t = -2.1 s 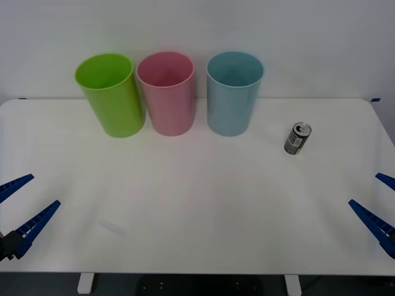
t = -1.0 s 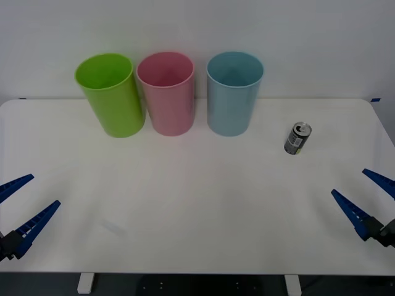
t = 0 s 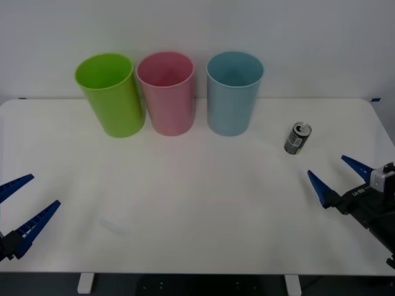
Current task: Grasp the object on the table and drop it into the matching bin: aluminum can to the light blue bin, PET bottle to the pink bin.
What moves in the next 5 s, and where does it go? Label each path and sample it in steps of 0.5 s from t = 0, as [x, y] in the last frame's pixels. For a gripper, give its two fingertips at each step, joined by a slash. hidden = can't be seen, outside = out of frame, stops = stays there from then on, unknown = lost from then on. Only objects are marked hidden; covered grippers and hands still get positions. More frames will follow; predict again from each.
black aluminum can: [297, 138] [297, 138] [297, 138] [297, 138] [297, 138] [297, 138] [296, 137] [294, 136] [300, 140] [301, 135] [301, 110]
robot's right gripper: [310, 171]/[341, 158] [300, 160]/[332, 151] [293, 154]/[324, 146] [288, 148]/[318, 141] [282, 140]/[311, 134] [278, 137]/[307, 131] [285, 136]/[294, 134] [288, 132]/[289, 132] [294, 135]/[296, 134] [292, 127]/[294, 127] [292, 107]/[293, 106]

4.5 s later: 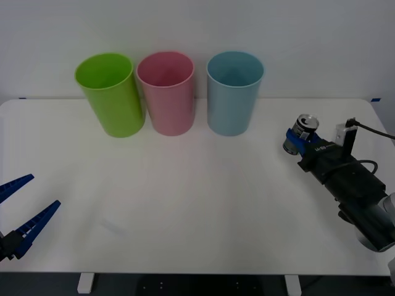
black aluminum can: [301, 134] [301, 108] [301, 81] [297, 56] [273, 36] [251, 31] [241, 38] [238, 49] hidden hidden hidden
robot's right gripper: [292, 126]/[294, 126] [292, 105]/[293, 104] [297, 73]/[299, 73] [285, 45]/[287, 44] [263, 31]/[264, 30] [239, 25]/[241, 24] [234, 26]/[236, 26] [222, 30]/[247, 22] [223, 32]/[252, 23] [244, 40]/[269, 28] [274, 73]/[298, 56]

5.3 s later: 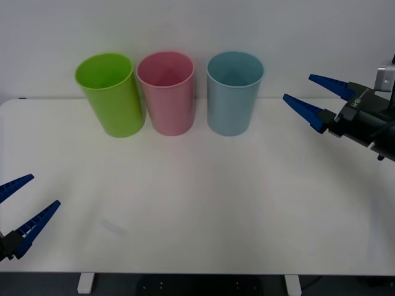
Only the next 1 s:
robot's right gripper: [287, 96]/[310, 78] [300, 136]/[325, 110] [313, 169]/[340, 140]

